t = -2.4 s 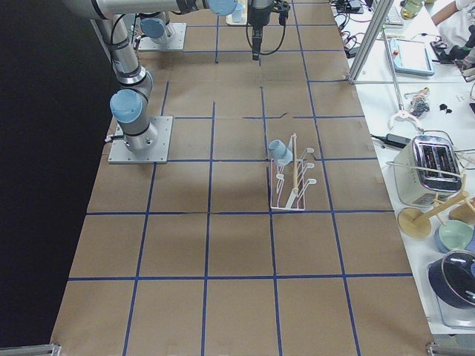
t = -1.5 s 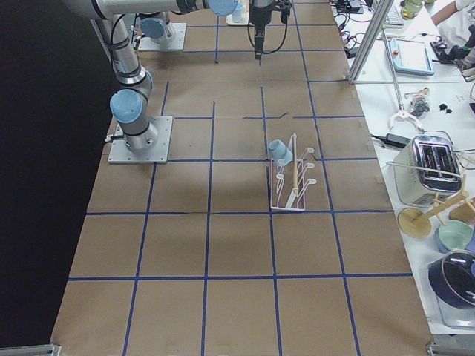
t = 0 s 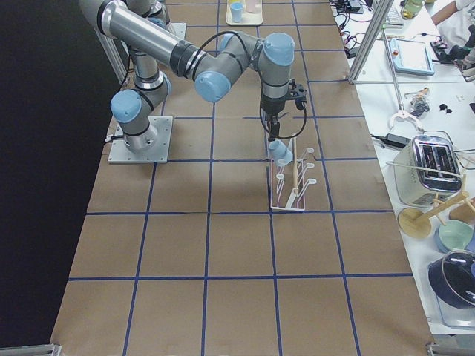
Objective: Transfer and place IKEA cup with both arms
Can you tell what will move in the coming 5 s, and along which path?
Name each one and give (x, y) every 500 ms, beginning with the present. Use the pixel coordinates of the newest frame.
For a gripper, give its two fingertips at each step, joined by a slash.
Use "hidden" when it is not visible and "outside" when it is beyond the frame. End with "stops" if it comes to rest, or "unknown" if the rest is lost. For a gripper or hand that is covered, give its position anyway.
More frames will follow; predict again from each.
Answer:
light blue cup: (281, 152) (281, 152) (282, 152) (283, 151) (284, 150) (285, 143) (276, 120) (259, 88) (245, 58) (236, 33) (247, 23)
black robot gripper: (272, 141)/(272, 134) (273, 150)/(273, 143) (274, 156)/(274, 148) (276, 155)/(276, 148) (277, 154)/(278, 148) (278, 146)/(279, 141) (269, 125)/(272, 119) (253, 95)/(258, 89) (242, 61)/(244, 59) (237, 26)/(233, 33) (247, 18)/(245, 25)

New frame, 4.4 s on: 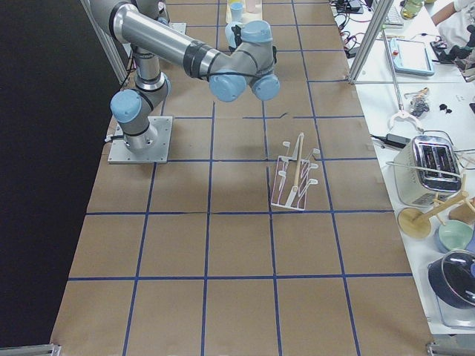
light blue cup: (235, 34) (245, 24) (253, 15) (256, 9) hidden hidden hidden hidden hidden hidden hidden
black robot gripper: (236, 27)/(232, 34) (246, 19)/(243, 26) (253, 12)/(252, 19) (257, 6)/(255, 13) (256, 4)/(254, 12) (255, 4)/(253, 11) (254, 3)/(252, 10) (254, 3)/(252, 10) (256, 3)/(255, 12) (258, 16)/(257, 23) (260, 41)/(260, 43)

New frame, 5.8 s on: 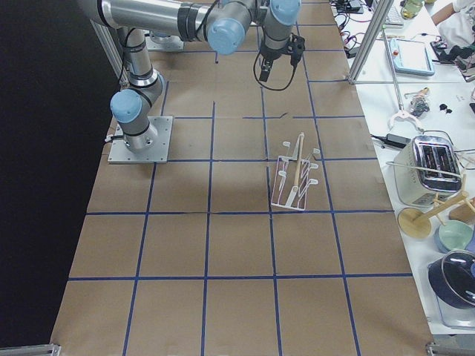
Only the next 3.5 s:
black robot gripper: (263, 81)/(264, 75) (260, 72)/(261, 66) (258, 63)/(258, 57) stops

